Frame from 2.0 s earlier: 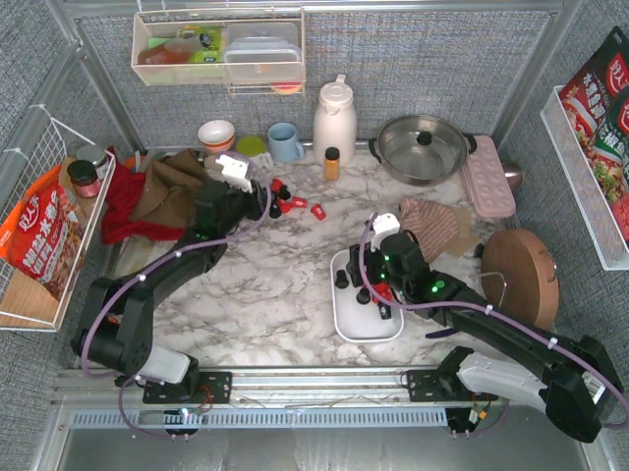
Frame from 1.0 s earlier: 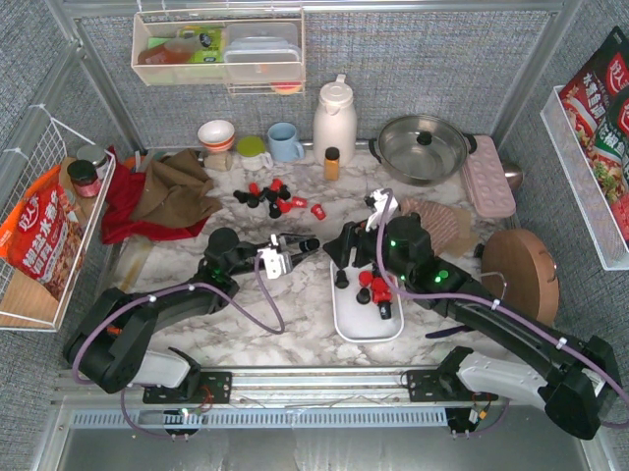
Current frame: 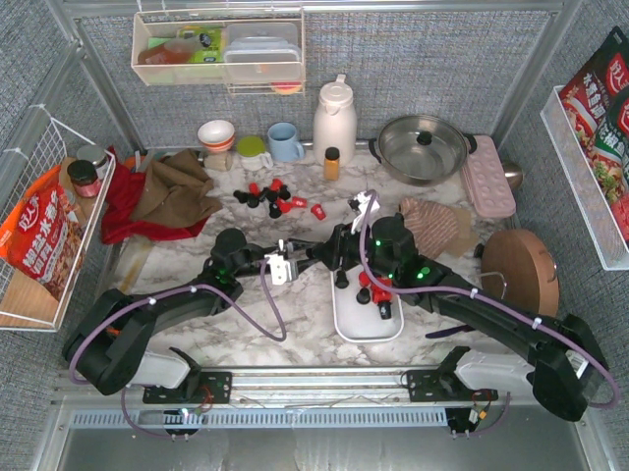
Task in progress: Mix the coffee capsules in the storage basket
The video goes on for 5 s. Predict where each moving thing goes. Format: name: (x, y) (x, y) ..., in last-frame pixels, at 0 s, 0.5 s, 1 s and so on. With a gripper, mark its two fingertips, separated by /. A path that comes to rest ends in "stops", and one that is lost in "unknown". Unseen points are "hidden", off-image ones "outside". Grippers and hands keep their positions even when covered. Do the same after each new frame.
black coffee capsule: (313, 252) (313, 252) (320, 250) hidden (349, 267) stops
black coffee capsule: (275, 210) (275, 210) (275, 210) (275, 210) (275, 210) (274, 210) (273, 211) hidden hidden hidden (295, 209)
robot's left gripper: (323, 245)/(324, 258) (323, 246)/(324, 259) (320, 232)/(327, 270) (279, 203)/(308, 224) (261, 188)/(293, 192) (255, 198)/(274, 197) (260, 210)/(278, 209) (259, 211)/(275, 211) (261, 213)/(275, 213) (262, 197)/(275, 198) (292, 207)/(300, 217)
robot's right gripper: (314, 250)/(324, 245) (316, 250)/(320, 248) (321, 249)/(327, 246) (353, 262)/(361, 259) (343, 264)/(367, 254) (352, 262)/(376, 252) (350, 262)/(374, 253) (350, 263)/(374, 253) (351, 263)/(374, 254) (353, 260)/(378, 251) (351, 253)/(376, 244)

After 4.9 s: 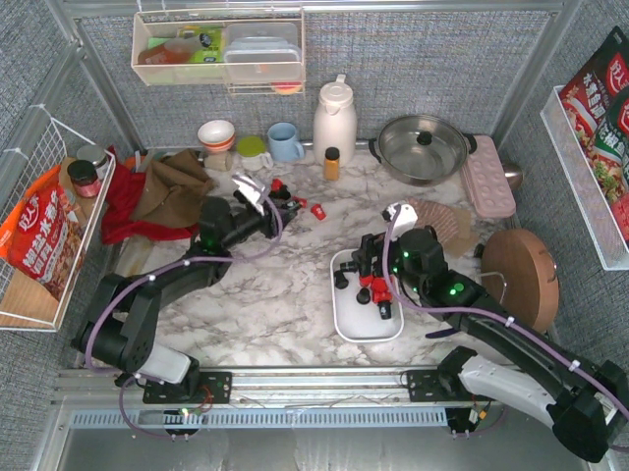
black coffee capsule: (292, 205) (312, 231) (313, 235) (315, 236) (350, 248) (356, 273) (350, 288) (347, 293) stops
robot's left gripper: (287, 204)/(296, 212) (311, 225)/(316, 239) (313, 228)/(318, 243) (314, 226)/(319, 245) (286, 190)/(309, 213) (237, 187)/(267, 188) (224, 197)/(248, 195) (228, 196)/(250, 194) (229, 189)/(249, 187) (230, 197)/(249, 195) (230, 197)/(242, 196)
robot's right gripper: (353, 253)/(378, 244) (333, 242)/(355, 233) (312, 236)/(326, 229) (317, 235)/(320, 233) (353, 240)/(359, 238) (360, 271)/(374, 265) (352, 274)/(367, 267) (350, 271)/(365, 264) (351, 275)/(366, 268) stops

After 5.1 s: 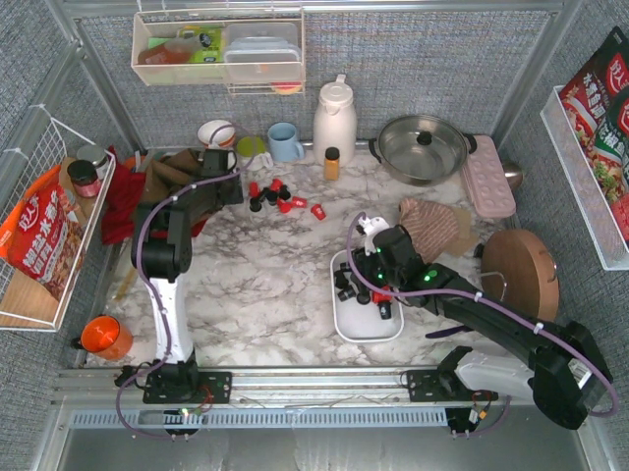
black coffee capsule: hidden hidden (309, 232) (319, 247) (321, 252) (323, 253) (323, 254) (326, 255) hidden hidden hidden
robot's left gripper: (230, 200)/(242, 198) (243, 188)/(255, 188) (299, 224)/(305, 237) (323, 243)/(326, 259) (325, 247)/(327, 262) (326, 246)/(329, 262) (327, 247)/(329, 263) (322, 230)/(330, 267) (271, 188)/(301, 201) (232, 196)/(254, 196) (247, 194)/(265, 195)
robot's right gripper: (352, 276)/(366, 269) (350, 269)/(365, 262) (350, 259)/(365, 252) (328, 243)/(342, 236) (318, 249)/(332, 242) (327, 247)/(342, 242) (319, 252)/(327, 248) (329, 251)/(336, 248) (354, 266)/(374, 260) (351, 273)/(370, 265) (350, 272)/(368, 263)

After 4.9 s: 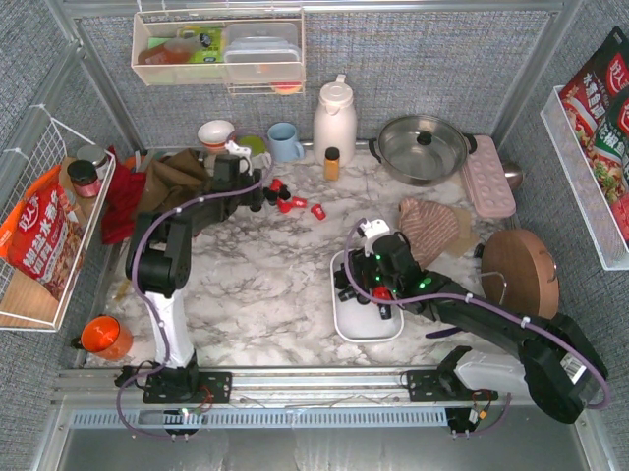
black coffee capsule: (255, 204) hidden hidden (304, 225) (319, 238) (323, 245) (325, 249) (327, 249) hidden hidden hidden
robot's left gripper: (243, 194)/(263, 194) (248, 201)/(259, 202) (259, 188)/(268, 189) (305, 220)/(308, 230) (322, 235)/(323, 246) (327, 241)/(327, 253) (330, 246)/(330, 257) (328, 230)/(328, 266) (282, 196)/(305, 216) (265, 186)/(294, 188) (260, 200)/(282, 201)
robot's right gripper: (350, 272)/(369, 263) (350, 272)/(368, 263) (352, 267)/(370, 259) (348, 258)/(366, 249) (332, 251)/(355, 243) (319, 249)/(343, 243) (319, 247)/(335, 245) (329, 246)/(342, 245) (349, 266)/(374, 261) (349, 269)/(375, 263) (349, 273)/(374, 267)

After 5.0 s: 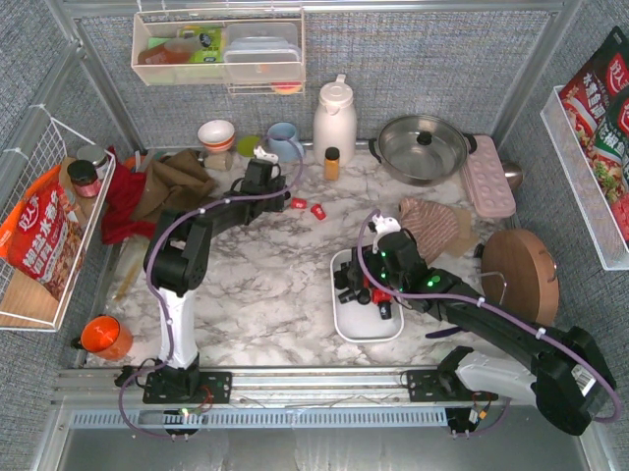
red coffee capsule: hidden hidden hidden hidden hidden hidden hidden (298, 228) (315, 243) (329, 256) (330, 254)
robot's left gripper: (259, 200)/(280, 201) (264, 198)/(281, 201) (264, 201)/(288, 206) (270, 204)/(285, 207) (276, 199)/(293, 203) (276, 192)/(291, 197) (276, 201)/(286, 205) (280, 194)/(291, 199) (318, 236)/(322, 251) (335, 249)/(337, 265) (334, 242)/(338, 263)
robot's right gripper: (349, 273)/(374, 267) (347, 275)/(372, 268) (347, 277)/(372, 270) (348, 278)/(372, 270) (347, 279)/(371, 272) (347, 276)/(371, 268) (348, 277)/(372, 269) (350, 272)/(375, 263) (341, 257)/(363, 248) (328, 256)/(344, 249) (330, 255)/(336, 252)

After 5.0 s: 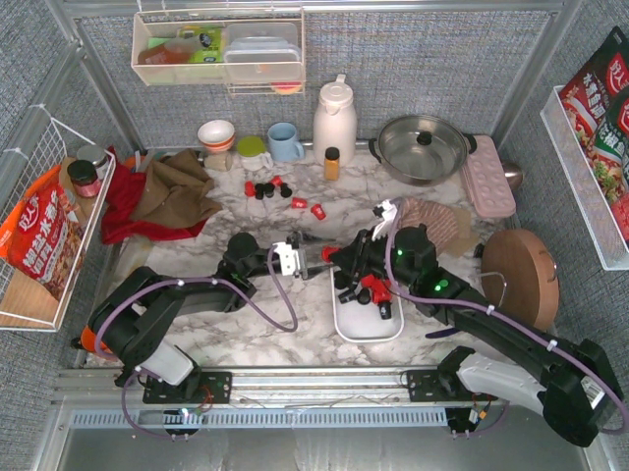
red coffee capsule: (330, 254) (358, 267) hidden (370, 315) stops
red coffee capsule: (299, 202) hidden hidden hidden hidden hidden hidden (305, 215) (317, 237) (329, 255) (329, 253)
robot's left gripper: (334, 240)/(339, 264) (307, 198)/(330, 222) (280, 197)/(307, 207) (281, 198)/(304, 204) (294, 199)/(310, 204) (297, 201)/(310, 206) (298, 206)/(308, 211) (303, 213)/(311, 220) (323, 238)/(327, 252) (333, 248)/(335, 263) (334, 246)/(336, 261)
robot's right gripper: (331, 254)/(336, 252) (358, 267)/(365, 265) (362, 300)/(377, 293) (357, 303)/(372, 295) (356, 301)/(371, 292) (356, 301)/(371, 292) (355, 299)/(370, 291) (351, 277)/(368, 270) (334, 256)/(353, 249) (325, 252)/(340, 247) (329, 255)/(337, 253)

